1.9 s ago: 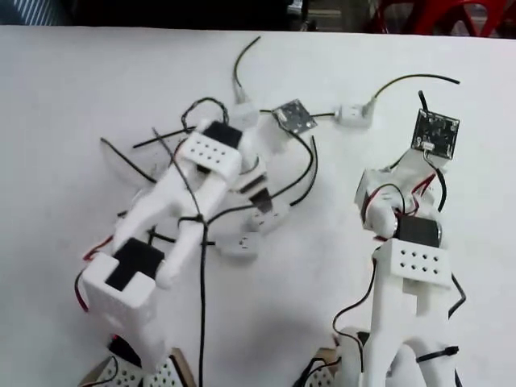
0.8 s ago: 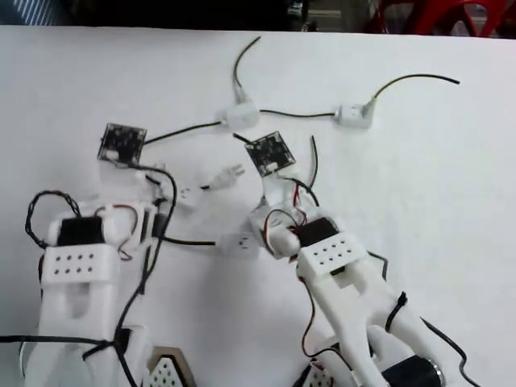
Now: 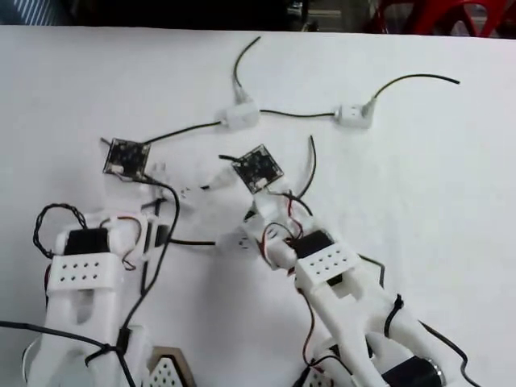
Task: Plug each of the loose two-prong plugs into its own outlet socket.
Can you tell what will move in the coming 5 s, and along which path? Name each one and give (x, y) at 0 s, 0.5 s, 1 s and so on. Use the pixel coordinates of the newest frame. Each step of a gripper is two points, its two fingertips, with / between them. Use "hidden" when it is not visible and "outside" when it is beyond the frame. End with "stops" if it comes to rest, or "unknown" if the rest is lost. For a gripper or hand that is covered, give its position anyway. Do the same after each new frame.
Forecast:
white outlet socket with black cord: (181, 193) (181, 193) (181, 193) (181, 193) (181, 193) (181, 193) (181, 193) (181, 193) (185, 186) (188, 179) (189, 175)
white two-prong plug with black cord: hidden hidden hidden hidden (266, 168) hidden hidden (308, 90) (290, 129) (273, 168) (261, 194)
white two-prong plug with black cord: (226, 177) (226, 177) (226, 177) (226, 177) (226, 177) hidden hidden hidden hidden hidden (299, 157)
white two-prong plug with black cord: (159, 176) (159, 176) (159, 176) (159, 176) (159, 176) (159, 176) (159, 176) (159, 176) (173, 155) (187, 135) (196, 123)
left gripper: (168, 235)/(153, 231) (168, 235)/(153, 231) (168, 235)/(153, 231) (168, 235)/(153, 231) (145, 225)/(131, 225) (99, 232)/(85, 234) (104, 239)/(90, 241) (109, 246)/(95, 248) stops
right gripper: (248, 215)/(259, 208) (249, 217)/(260, 210) (252, 214)/(262, 207) (289, 169)/(301, 164) (276, 149)/(289, 144) (229, 198)/(240, 189) (218, 192)/(230, 186) (206, 187)/(219, 182) (234, 157)/(249, 151) (262, 127)/(279, 119) (292, 114)/(312, 106)

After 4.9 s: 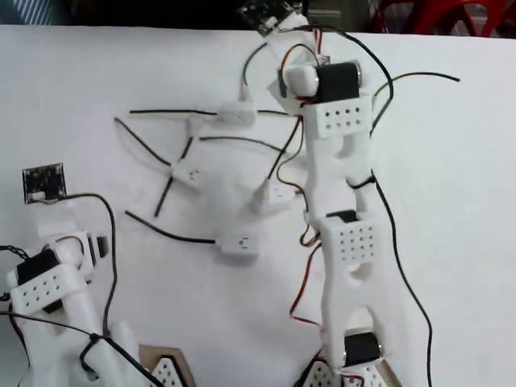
white outlet socket with black cord: (275, 198) (275, 200) (275, 200) (275, 200) (275, 200) (275, 200) (278, 208) (283, 217) stops
white two-prong plug with black cord: (261, 193) (260, 198) (260, 203) (260, 203) (260, 202) (260, 202) (257, 206) (267, 227) (270, 232) stops
white two-prong plug with black cord: (298, 158) (301, 155) (301, 156) (299, 152) (298, 148) (299, 129) (308, 179) (317, 236) (307, 242) (303, 239) (301, 241)
right gripper: (286, 107)/(306, 99) (314, 143)/(332, 134) (308, 168)/(322, 151) (303, 162)/(315, 148) (297, 157)/(309, 145) (298, 139)/(310, 129) (306, 191)/(318, 179) (310, 241)/(323, 231) (303, 248)/(316, 239) (300, 247)/(312, 237) (298, 248)/(310, 238)

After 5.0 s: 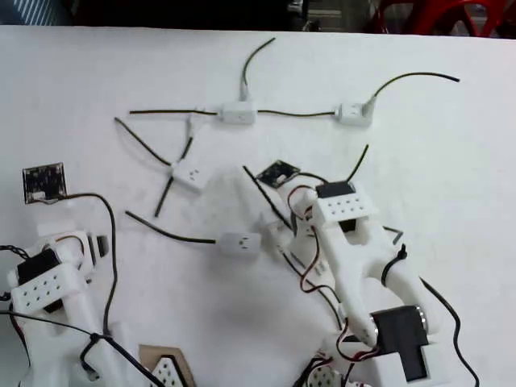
white two-prong plug with black cord: (301, 241) (302, 244) (301, 244) (301, 244) (301, 245) (300, 245) (300, 246) (307, 219) (266, 216) (236, 221) (265, 209)
left gripper: (108, 246)/(94, 248) (108, 246)/(94, 248) (108, 246)/(94, 248) (108, 246)/(94, 248) (108, 246)/(94, 248) (108, 246)/(94, 248) (108, 246)/(94, 248) (114, 239)/(100, 241) (151, 208)/(134, 209) (198, 200)/(180, 200) (208, 211)/(190, 209)
right gripper: (298, 248)/(310, 238) (298, 250)/(310, 240) (298, 250)/(310, 240) (298, 250)/(310, 240) (297, 250)/(309, 240) (297, 250)/(309, 241) (297, 251)/(309, 241) (302, 227)/(314, 217) (256, 223)/(273, 214) (227, 226)/(245, 216) (252, 207)/(271, 201)

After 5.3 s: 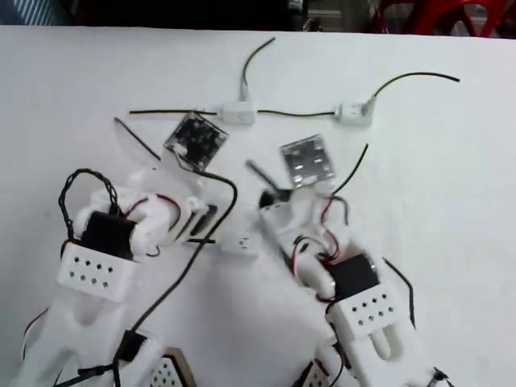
white outlet socket with black cord: (239, 244) hidden hidden hidden (228, 228) (227, 225) (226, 220) (225, 216) (229, 231) (234, 246) hidden
white two-prong plug with black cord: (282, 202) (343, 183) (372, 176) (376, 176) (376, 176) (360, 181) (335, 189) (315, 195) (316, 196) (313, 197) (372, 180)
left gripper: (214, 218)/(197, 214) (233, 263)/(218, 250) (248, 266)/(235, 250) (245, 249)/(235, 234) (236, 240)/(225, 227) (225, 232)/(211, 220) (211, 224)/(197, 213) (196, 220)/(182, 210) (185, 237)/(171, 223) (190, 239)/(174, 224) (236, 273)/(222, 256)
right gripper: (267, 196)/(287, 193) (326, 170)/(345, 173) (354, 160)/(373, 165) (357, 160)/(377, 165) (357, 160)/(377, 165) (341, 165)/(362, 170) (315, 175)/(338, 178) (294, 182)/(318, 184) (295, 183)/(318, 185) (292, 184)/(315, 186) (356, 159)/(377, 166)

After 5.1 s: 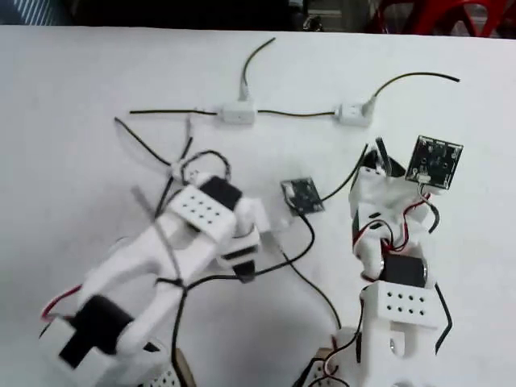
white outlet socket with black cord: hidden hidden (228, 221) (228, 220) (228, 219) (231, 218) (235, 217) (236, 216) (242, 212) (258, 202) (258, 202)
white two-prong plug with black cord: (387, 176) (387, 176) (387, 176) (384, 176) (384, 176) (384, 176) (327, 185) (295, 199) (275, 206) (285, 195) (277, 192)
left gripper: (247, 281)/(234, 264) (245, 258)/(233, 241) (234, 220)/(220, 207) (233, 229)/(219, 214) (234, 224)/(225, 211) (249, 235)/(235, 219) (207, 202)/(190, 191) (186, 219)/(170, 211) (169, 233)/(154, 228) stops
right gripper: (372, 153)/(393, 161) (372, 153)/(393, 161) (373, 153)/(393, 161) (369, 151)/(390, 161) (368, 151)/(389, 161) (368, 151)/(389, 161) (306, 170)/(327, 171) (280, 193)/(297, 190) (264, 209)/(278, 203) (271, 196)/(286, 191) (261, 189)/(275, 184)

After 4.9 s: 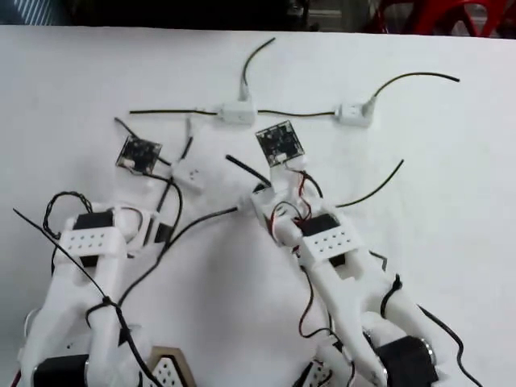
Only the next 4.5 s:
white two-prong plug with black cord: (277, 193) (279, 188) (281, 183) (278, 180) (276, 177) (274, 174) (272, 169) (269, 164) (273, 180) (276, 191)
right gripper: (260, 189)/(274, 185) (265, 189)/(279, 183) (270, 189)/(284, 182) (268, 187)/(282, 180) (267, 185)/(281, 179) (267, 185)/(281, 179) (266, 183)/(280, 176) (264, 179)/(277, 173) (265, 189)/(278, 183) (266, 196)/(280, 190)

